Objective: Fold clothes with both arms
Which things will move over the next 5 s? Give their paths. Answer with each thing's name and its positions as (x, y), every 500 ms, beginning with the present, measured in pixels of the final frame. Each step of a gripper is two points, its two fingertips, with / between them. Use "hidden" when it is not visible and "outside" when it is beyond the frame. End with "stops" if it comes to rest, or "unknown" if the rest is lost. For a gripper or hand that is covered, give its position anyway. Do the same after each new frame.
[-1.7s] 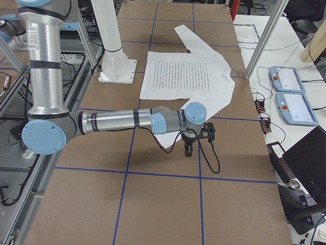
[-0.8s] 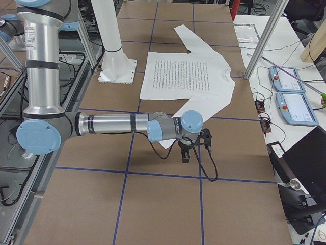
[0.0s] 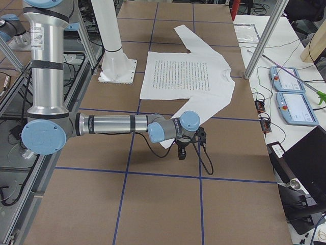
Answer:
white long-sleeved printed shirt: (192, 80) (192, 80) (192, 80) (192, 80) (192, 79) (192, 79) (192, 78) (191, 75) stops
robot's left gripper: outside outside outside outside outside outside outside outside outside outside (189, 6)/(187, 9)
robot's right gripper: (178, 140)/(180, 156) (173, 137)/(171, 151) (167, 138)/(164, 150) (167, 139)/(163, 150) (167, 142)/(165, 147) (169, 133)/(169, 133) (183, 97)/(183, 97) (204, 54)/(204, 55) (202, 40)/(202, 40) (200, 38)/(197, 44) (201, 33)/(196, 43)

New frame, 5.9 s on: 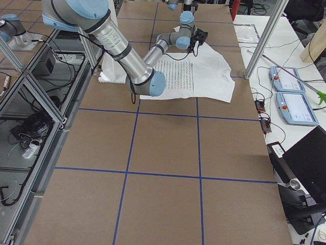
robot's left gripper: (185, 22)/(184, 25) (183, 25)/(182, 27) (182, 26)/(182, 27) (182, 27)/(182, 27) (189, 26)/(189, 26) (195, 35)/(195, 35) (205, 57)/(205, 57) (199, 70)/(199, 70) (193, 64)/(195, 62) (188, 52)/(189, 51) (189, 50)/(191, 49)
robot's right gripper: (200, 42)/(193, 52) (200, 43)/(193, 53) (200, 42)/(194, 52) (199, 43)/(192, 54) (203, 52)/(196, 63) (205, 66)/(199, 79) (204, 77)/(199, 89) (202, 87)/(197, 100) (192, 84)/(186, 96) (163, 82)/(157, 91) (145, 88)/(138, 94)

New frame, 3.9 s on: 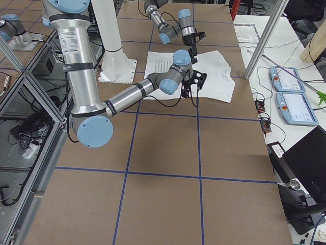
robot's left gripper: (194, 66)/(196, 64) (188, 53)/(189, 52) (189, 50)/(190, 49) (190, 50)/(191, 49) (190, 50)/(191, 49) (189, 50)/(190, 49) (189, 50)/(190, 49) (189, 49)/(190, 48) (186, 49)/(188, 49) (167, 51)/(169, 53) (154, 50)/(156, 54)
robot's right gripper: (194, 85)/(189, 97) (168, 81)/(162, 91) (146, 87)/(139, 94) (144, 91)/(137, 97) (146, 92)/(139, 98) (145, 92)/(138, 98) (145, 94)/(138, 99) (143, 96)/(141, 97) (143, 93)/(143, 93) stops

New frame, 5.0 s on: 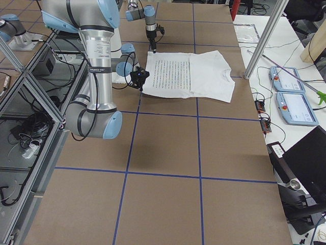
white long-sleeved printed shirt: (188, 76) (188, 76) (188, 76) (185, 75) (178, 73) (185, 74) (192, 75) (196, 76) (199, 76) stops
robot's left gripper: (153, 50)/(155, 54) (149, 52)/(150, 55) (148, 53)/(148, 54) (144, 50)/(144, 50) (138, 43)/(138, 43) (159, 40)/(160, 40) (188, 42)/(188, 42) (204, 46)/(204, 46) (208, 50)/(208, 50) stops
robot's right gripper: (142, 91)/(142, 91) (142, 91)/(141, 91) (141, 91)/(141, 91) (138, 88)/(138, 88) (131, 81)/(131, 81) (151, 74)/(151, 74) (180, 78)/(179, 78) (204, 90)/(204, 90) (214, 97)/(213, 98) (216, 96)/(216, 97) (217, 93)/(216, 94)

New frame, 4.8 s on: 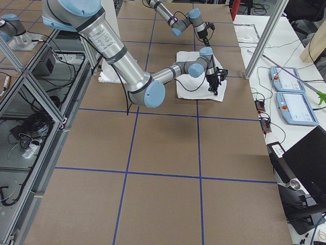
white long-sleeved printed shirt: (201, 76) (201, 76) (201, 76) (201, 76) (201, 76) (196, 79) (191, 82) (182, 85) (166, 88) (155, 91) (154, 91)
robot's left gripper: (209, 51)/(209, 51) (208, 49)/(209, 50) (208, 48)/(208, 50) (208, 48)/(208, 50) (208, 48)/(208, 50) (208, 48)/(208, 50) (208, 47)/(208, 49) (201, 46)/(201, 47) (187, 50)/(188, 50) (172, 57)/(175, 58) (162, 60)/(165, 62)
robot's right gripper: (216, 95)/(216, 95) (218, 90)/(216, 94) (204, 91)/(199, 98) (189, 91)/(182, 98) (183, 92)/(177, 99) (180, 94)/(179, 95) (175, 96)/(174, 96) (151, 93)/(150, 94) (130, 89)/(130, 89) (118, 88)/(117, 89) (136, 79)/(128, 85)

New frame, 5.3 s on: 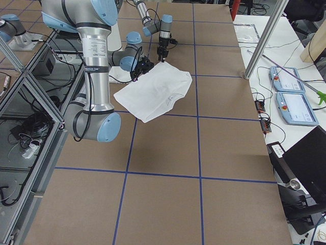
white long-sleeved printed shirt: (153, 91) (153, 91) (157, 89) (166, 82) (173, 80) (179, 77) stops
robot's left gripper: (159, 61)/(163, 63) (160, 63)/(162, 64) (165, 62)/(165, 62) (188, 57)/(188, 57) (210, 58)/(210, 58) (211, 55)/(213, 56) (208, 53)/(210, 53) stops
robot's right gripper: (147, 72)/(137, 80) (148, 72)/(138, 79) (148, 72)/(138, 79) (148, 71)/(138, 79) (151, 69)/(141, 77) (157, 71)/(148, 79) (156, 79)/(148, 86) (153, 81)/(145, 89) (153, 82)/(145, 89) stops

